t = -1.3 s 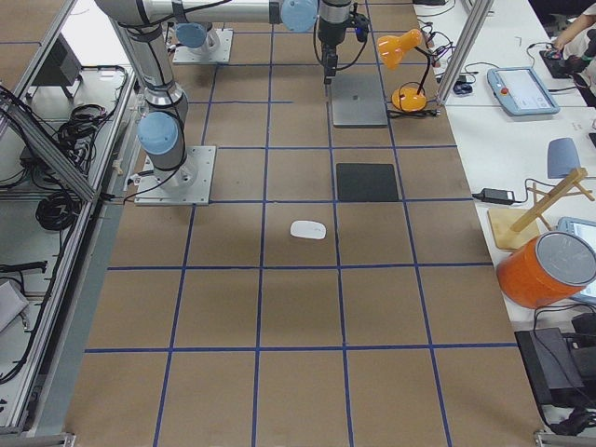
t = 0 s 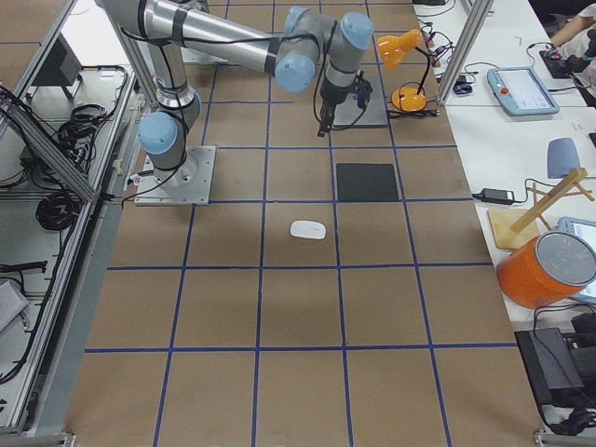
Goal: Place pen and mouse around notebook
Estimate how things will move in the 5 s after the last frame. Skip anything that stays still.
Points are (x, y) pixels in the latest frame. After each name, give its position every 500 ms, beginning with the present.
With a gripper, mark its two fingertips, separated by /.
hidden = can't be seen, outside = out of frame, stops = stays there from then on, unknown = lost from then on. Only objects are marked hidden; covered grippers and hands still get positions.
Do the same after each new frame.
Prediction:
white computer mouse: (308, 230) (308, 230) (308, 230) (308, 230) (308, 230) (308, 231) (314, 225) (333, 204) (361, 174) stops
pink pen: hidden hidden (306, 17) (306, 17) (306, 17) (306, 17) (306, 17) (306, 16) (308, 12) (312, 6) (318, 15)
right gripper: (320, 136)/(323, 127) (319, 179)/(322, 167) (317, 221)/(321, 207) (314, 241)/(317, 225) (309, 243)/(312, 225) (308, 242)/(310, 226) (314, 234)/(316, 220) (333, 213)/(335, 198) (362, 182)/(362, 169) (369, 179)/(365, 167) (370, 180)/(365, 167)
left gripper: outside outside outside outside (311, 17)/(311, 10) (312, 19)/(312, 12) (312, 19)/(312, 14) (312, 18)/(312, 15) (313, 14)/(313, 11) (318, 7)/(316, 3) (324, 15)/(321, 12)

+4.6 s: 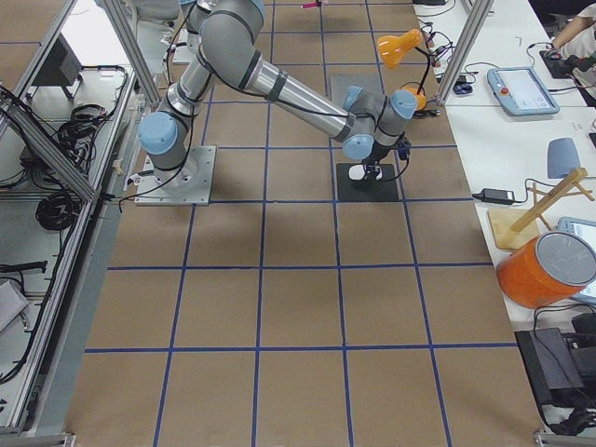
pink pen: (313, 5) (319, 17) (321, 46) (317, 62) (313, 77) (309, 91) (308, 95) stops
right gripper: (370, 179)/(365, 167) (370, 180)/(365, 167) (375, 158)/(369, 146) (360, 133)/(356, 122) (345, 107)/(343, 99) (333, 86)/(332, 78) stops
left gripper: (319, 6)/(317, 2) (325, 17)/(322, 14) (326, 45)/(322, 43) (321, 60)/(317, 58) (316, 75)/(312, 74) (312, 88)/(307, 88) (311, 92)/(306, 91) (313, 95)/(304, 94) outside outside outside

